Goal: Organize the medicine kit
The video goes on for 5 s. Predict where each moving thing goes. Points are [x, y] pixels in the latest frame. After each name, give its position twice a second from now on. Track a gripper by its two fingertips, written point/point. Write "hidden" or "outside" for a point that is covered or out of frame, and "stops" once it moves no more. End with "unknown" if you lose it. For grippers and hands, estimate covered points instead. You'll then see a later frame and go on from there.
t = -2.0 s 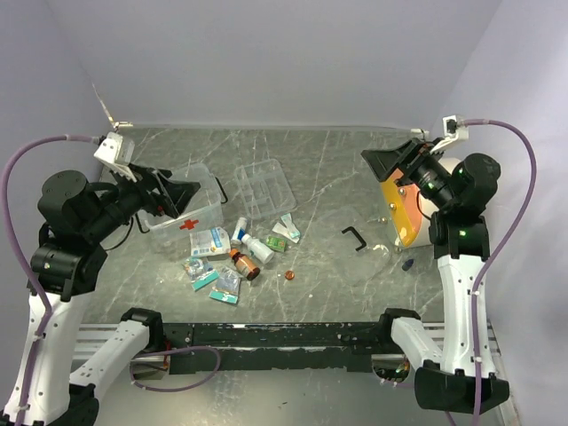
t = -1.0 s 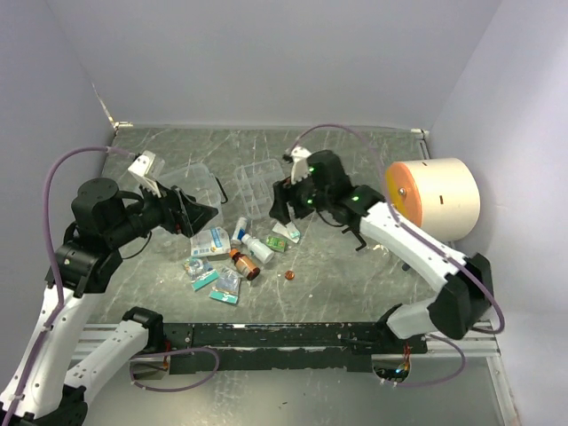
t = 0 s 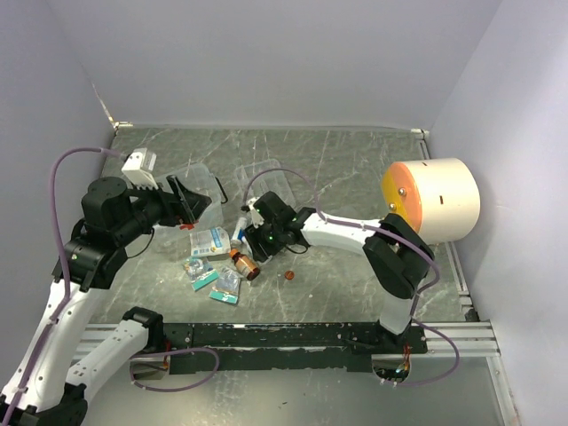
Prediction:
white plastic bottle: [258, 248] [257, 248] [247, 216] [233, 203] [228, 201] hidden hidden hidden [204, 205] [206, 209] [208, 213]
robot's left gripper: [186, 198]/[210, 198] [189, 198]/[212, 196] [206, 210]/[226, 206] [219, 209]/[234, 204] [226, 208]/[236, 203] [214, 200]/[225, 196] [181, 194]/[194, 188] [195, 204]/[207, 198] [202, 215]/[214, 208] [205, 213]/[218, 206] [208, 213]/[217, 208]
robot's right gripper: [254, 258]/[266, 249] [260, 257]/[270, 251] [245, 231]/[255, 226] [228, 220]/[238, 215] [223, 217]/[232, 212] [224, 217]/[240, 209] [240, 229]/[256, 221] [243, 233]/[259, 225] [245, 234]/[261, 226] stops

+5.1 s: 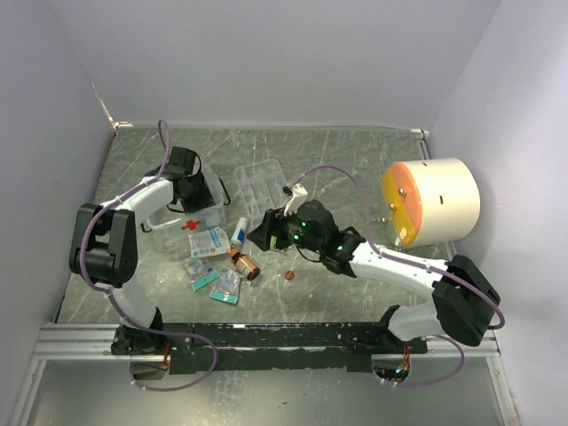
brown bottle with orange cap: [245, 264] [245, 264] [245, 264] [245, 264] [243, 262] [247, 250] [244, 227] [235, 203] [229, 206] [222, 206] [204, 201]
robot's left gripper: [204, 213]/[216, 207] [184, 193]/[204, 186] [176, 184]/[197, 180] [176, 173]/[201, 178] [181, 175]/[205, 180] [187, 178]/[210, 181] [204, 193]/[223, 196] [223, 207]/[234, 204] [227, 211]/[235, 208] [223, 213]/[231, 211] [200, 198]/[211, 194]
robot's right gripper: [248, 235]/[265, 230] [253, 247]/[270, 242] [247, 253]/[262, 248] [240, 270]/[256, 262] [246, 274]/[258, 268] [253, 269]/[264, 263] [244, 232]/[256, 228] [232, 219]/[244, 215] [227, 224]/[239, 220] [223, 227]/[239, 221] [231, 227]/[248, 221]

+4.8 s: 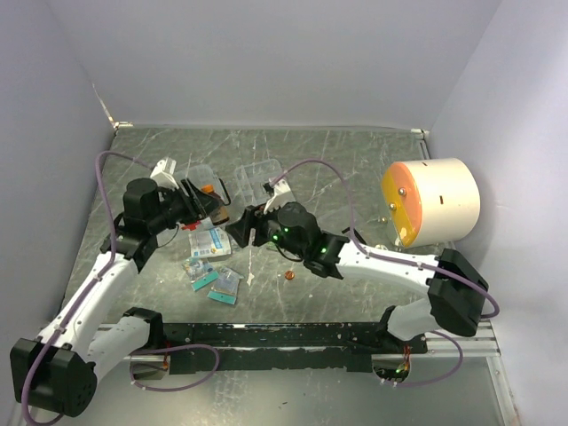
brown bottle with orange cap: [215, 204] [187, 197] [185, 201] [178, 205] [178, 209] [182, 212] [189, 215] [196, 218] [200, 218] stops
robot's left gripper: [212, 204]/[222, 201] [178, 193]/[192, 187] [178, 201]/[192, 194] [171, 205]/[184, 197] [172, 212]/[184, 204] [177, 216]/[189, 208] [186, 217]/[198, 209] [191, 219]/[208, 208] [196, 217]/[205, 212] [186, 202]/[204, 193] [184, 199]/[205, 196]
robot's right gripper: [227, 227]/[244, 220] [234, 229]/[251, 223] [239, 231]/[256, 225] [240, 231]/[257, 225] [242, 231]/[259, 226] [246, 227]/[263, 223] [249, 229]/[266, 224] [249, 229]/[266, 224] [249, 229]/[266, 224] [253, 229]/[270, 227] [252, 244]/[270, 241]

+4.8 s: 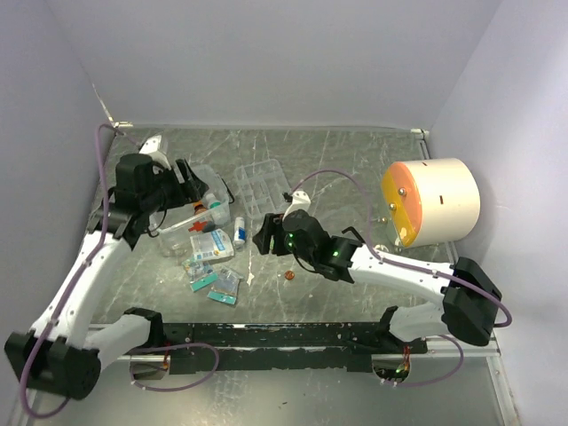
white gauze packet: [212, 245] [212, 245] [212, 245] [212, 245] [212, 246] [213, 244] [228, 228] [242, 201] [235, 186] [227, 184] [223, 182]
robot's left gripper: [185, 191]/[207, 186] [168, 204]/[188, 202] [130, 191]/[153, 183] [127, 192]/[150, 182] [128, 191]/[151, 182] [132, 190]/[157, 181] [168, 179]/[195, 175] [206, 180]/[223, 182] [221, 184]/[225, 186] [219, 184]/[219, 184] [218, 179]/[218, 179]
robot's right gripper: [254, 238]/[273, 235] [232, 251]/[246, 243] [223, 257]/[227, 239] [212, 265]/[210, 249] [213, 259]/[212, 256] [209, 252]/[209, 251] [237, 232]/[238, 231] [259, 195]/[260, 195] [246, 184]/[246, 183] [248, 185]/[246, 181] [229, 187]/[233, 184]

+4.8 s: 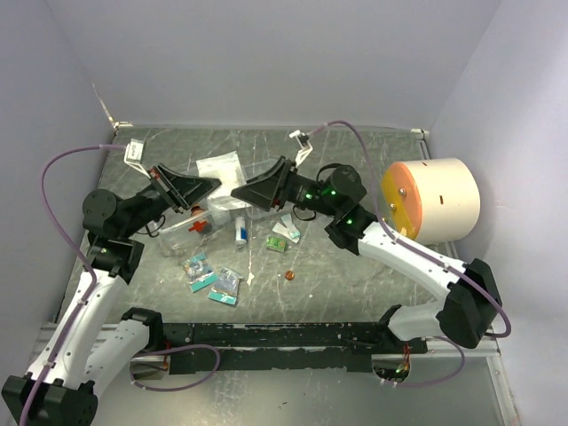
white plastic bottle: [216, 209] [216, 209] [216, 209] [216, 209] [217, 208] [222, 206] [227, 206] [232, 206] stops
brown bottle with orange cap: [201, 219] [200, 218] [200, 217] [200, 217] [202, 217] [209, 216] [213, 216] [218, 216] stops
white gauze packet: [224, 181] [222, 183] [218, 187] [213, 194] [209, 196] [201, 200] [195, 202] [189, 205] [195, 214] [201, 222] [198, 223]
clear first-aid box with red cross: [189, 207] [189, 207] [189, 207] [189, 207] [191, 206] [197, 205] [202, 203] [206, 203] [205, 206] stops
robot's left gripper: [218, 179]/[218, 179] [209, 176]/[215, 175] [155, 195]/[179, 182] [138, 215]/[160, 202] [148, 215]/[160, 209] [163, 211]/[173, 207] [162, 210]/[176, 204] [159, 208]/[173, 202] [155, 208]/[172, 200] [170, 184]/[188, 179] [192, 194]/[203, 192]
robot's right gripper: [233, 190]/[235, 186] [231, 186]/[232, 186] [226, 192]/[227, 192] [218, 197]/[220, 197] [216, 200]/[218, 200] [204, 202]/[205, 201] [196, 205]/[198, 205] [191, 210]/[193, 209] [188, 216]/[199, 213] [206, 197]/[218, 195] [237, 207]/[246, 205]

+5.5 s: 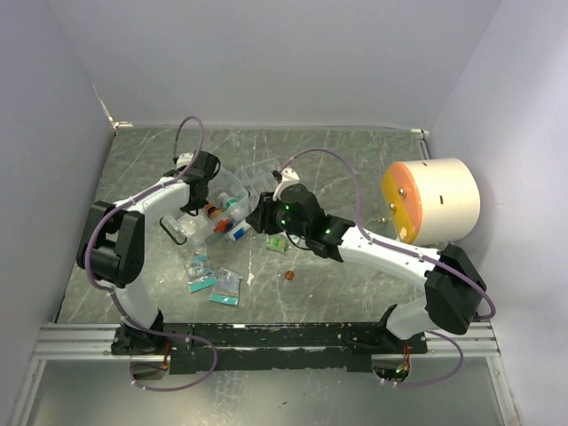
clear bag with teal header: [226, 287] [226, 287] [226, 287] [226, 287] [226, 287] [226, 287] [225, 287] [229, 281] [241, 264] [253, 236] [257, 212]
robot's left gripper: [187, 207]/[191, 207] [190, 214]/[191, 214] [194, 221]/[195, 221] [198, 222]/[200, 222] [187, 187]/[201, 184] [171, 173]/[196, 170] [176, 174]/[200, 173] [178, 176]/[202, 175] [179, 177]/[203, 176] [218, 195]/[239, 199] [240, 204]/[251, 208]
robot's right gripper: [247, 218]/[255, 217] [248, 220]/[256, 218] [247, 224]/[255, 223] [248, 223]/[256, 222] [259, 223]/[270, 223] [240, 265]/[254, 262] [234, 280]/[244, 278] [235, 275]/[236, 275] [243, 260]/[243, 260] [267, 220]/[268, 220] [263, 201]/[263, 201]

